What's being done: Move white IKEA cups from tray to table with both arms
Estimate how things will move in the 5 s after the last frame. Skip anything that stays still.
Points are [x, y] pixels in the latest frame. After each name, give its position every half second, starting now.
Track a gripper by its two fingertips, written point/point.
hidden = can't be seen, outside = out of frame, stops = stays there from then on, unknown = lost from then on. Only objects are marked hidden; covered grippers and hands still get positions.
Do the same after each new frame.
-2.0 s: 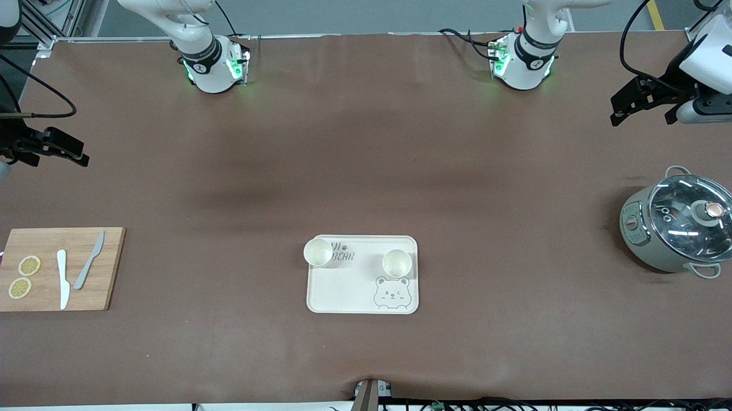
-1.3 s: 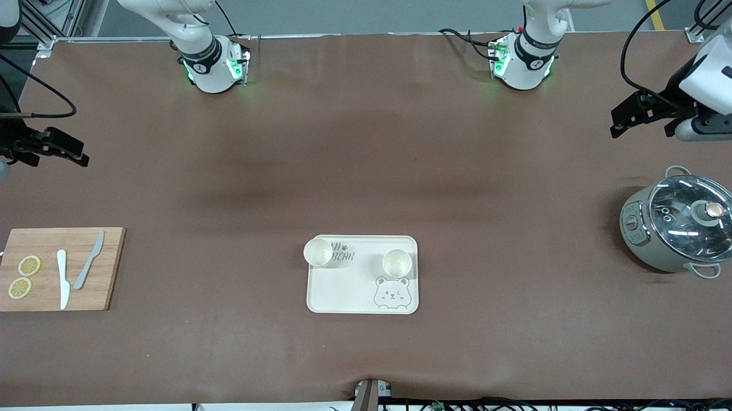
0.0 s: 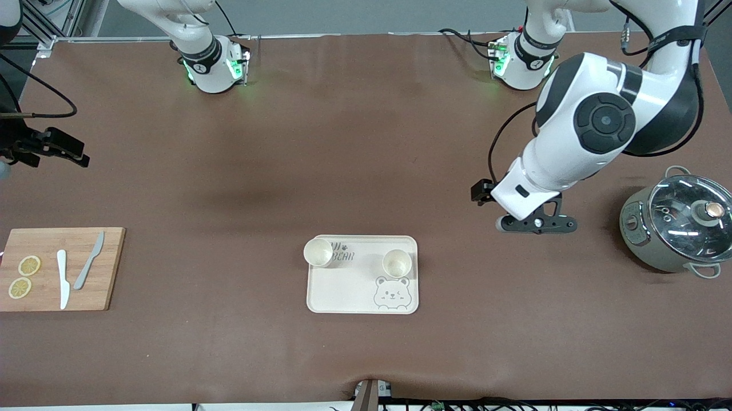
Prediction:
white cup: [397, 264] [397, 264] [397, 264] [397, 264] [397, 264] [395, 256] [391, 254] stops
robot's left gripper: [481, 202]/[522, 203] [438, 222]/[476, 218] [397, 233]/[431, 230] [396, 251]/[424, 246] [397, 254]/[417, 250] [406, 253]/[407, 253] [407, 257]/[408, 257] [409, 260]/[410, 260] [400, 259]/[412, 255] [391, 253]/[405, 249] [389, 251]/[399, 248]
robot's right gripper: [41, 163]/[86, 163] [49, 171]/[94, 171] [77, 187]/[118, 186] [97, 193]/[135, 192] [103, 192]/[138, 197] [151, 186]/[183, 196] [192, 194]/[219, 209] [206, 196]/[233, 213] [242, 199]/[267, 217] [263, 204]/[285, 227] [285, 212]/[302, 238]

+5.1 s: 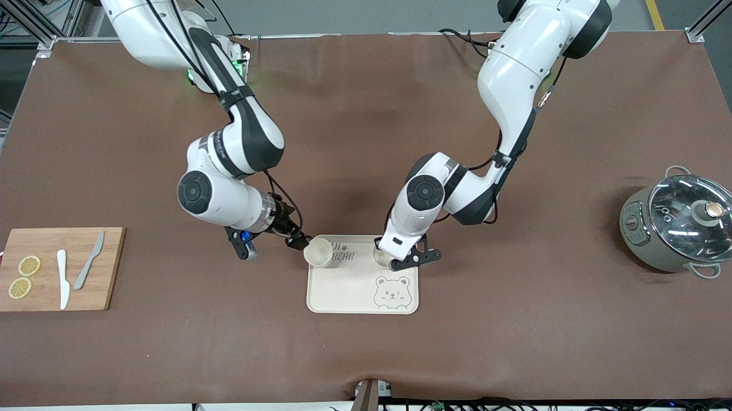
white cup: [319, 252] [319, 252] [319, 252] [312, 246] [304, 240] [271, 237] [194, 224] [163, 216] stops
white cup: [385, 253] [384, 252] [393, 249] [418, 238] [443, 228] [475, 218] [499, 214] [518, 211] [528, 206] stops
robot's left gripper: [389, 250]/[396, 249] [393, 252]/[394, 252] [404, 249]/[405, 248] [420, 241]/[421, 241] [451, 227]/[452, 227] [486, 218]/[487, 218] [510, 215]/[511, 215] [528, 212]/[529, 212] [536, 207]/[538, 207] [541, 202]/[543, 202] [539, 207]/[545, 206]
robot's right gripper: [294, 212]/[310, 239] [302, 216]/[315, 241] [303, 226]/[314, 250] [312, 239]/[314, 244] [311, 227]/[311, 228] [264, 226]/[265, 227] [179, 221]/[180, 222] [143, 215]/[144, 215] [152, 213]/[153, 213] [149, 213]/[159, 213] [129, 203]/[157, 203]

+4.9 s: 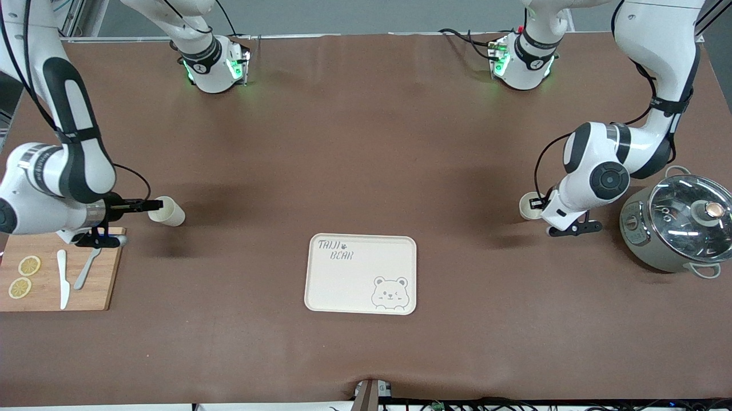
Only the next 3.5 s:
robot's left gripper: [541, 206]/[544, 206] [541, 207]/[568, 203] [575, 204]/[616, 202] [608, 213]/[655, 210] [637, 197]/[690, 193] [630, 155]/[685, 152] [621, 131]/[672, 130] [617, 134]/[667, 132]
robot's right gripper: [134, 204]/[160, 204] [94, 198]/[128, 195] [64, 184]/[105, 176] [53, 147]/[102, 136] [48, 146]/[95, 139] [32, 145]/[80, 139] [32, 137]/[79, 135] [32, 135]/[80, 136]

